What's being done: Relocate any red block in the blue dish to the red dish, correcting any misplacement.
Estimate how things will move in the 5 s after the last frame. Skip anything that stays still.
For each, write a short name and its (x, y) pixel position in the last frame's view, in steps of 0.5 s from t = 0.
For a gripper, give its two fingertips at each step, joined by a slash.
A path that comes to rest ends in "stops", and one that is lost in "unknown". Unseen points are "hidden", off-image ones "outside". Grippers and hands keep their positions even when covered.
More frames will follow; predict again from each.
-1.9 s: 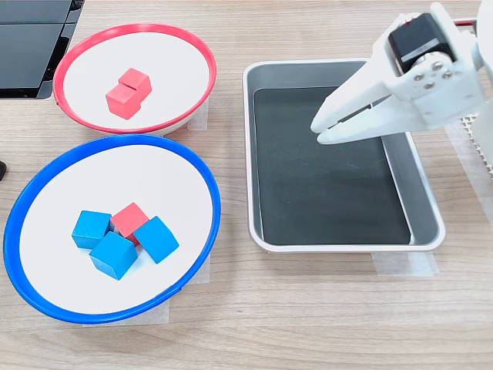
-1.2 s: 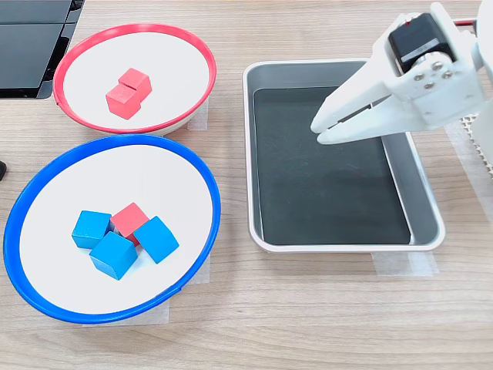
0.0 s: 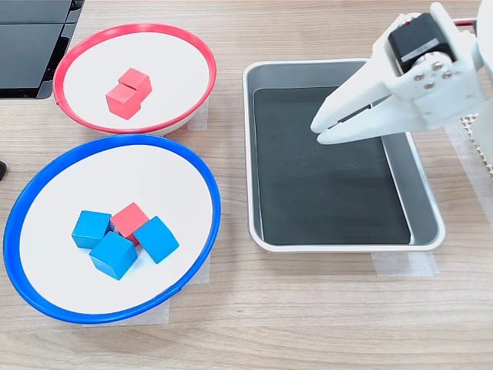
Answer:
blue block: (92, 230) (92, 230) (92, 230) (92, 230) (92, 230) (92, 230) (92, 230) (92, 230) (92, 230) (90, 235) (87, 243)
gripper: (315, 135)/(315, 135) (315, 135)/(315, 135) (320, 134)/(320, 134) (267, 84)/(266, 84) (144, 118)/(144, 117) (111, 188)/(111, 188) (137, 201)/(137, 200) (126, 202)/(123, 195) (128, 210)/(122, 196) (123, 220)/(116, 207) (124, 229)/(116, 212)

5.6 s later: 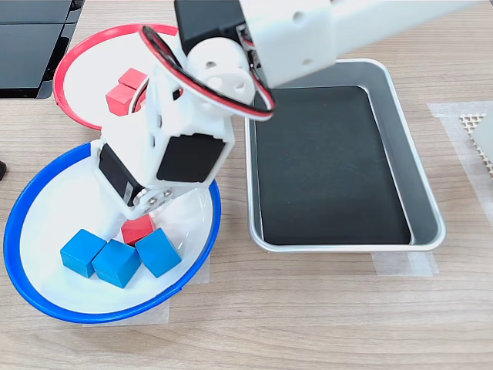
red block: (139, 229) (143, 227) (147, 225) (139, 206) (126, 113) (143, 106) (161, 99) (155, 105) (151, 110) stops
blue block: (83, 253) (84, 252) (85, 251) (94, 247) stops
gripper: (149, 235)/(138, 216) (160, 235)/(148, 217) (157, 237)/(156, 236) (142, 218)/(142, 217) (128, 132)/(127, 131) (156, 80)/(155, 79) (165, 112)/(164, 111) (159, 122)/(154, 114) (160, 120)/(148, 97) (129, 54)/(127, 48) (196, 47)/(196, 46)

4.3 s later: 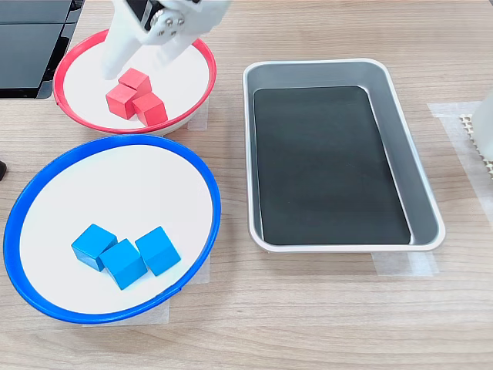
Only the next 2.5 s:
gripper: (150, 85)/(137, 60) (149, 50)/(149, 50) (265, 84)/(265, 84) (310, 134)/(310, 133) (315, 139)/(315, 139) (317, 142)/(317, 142)

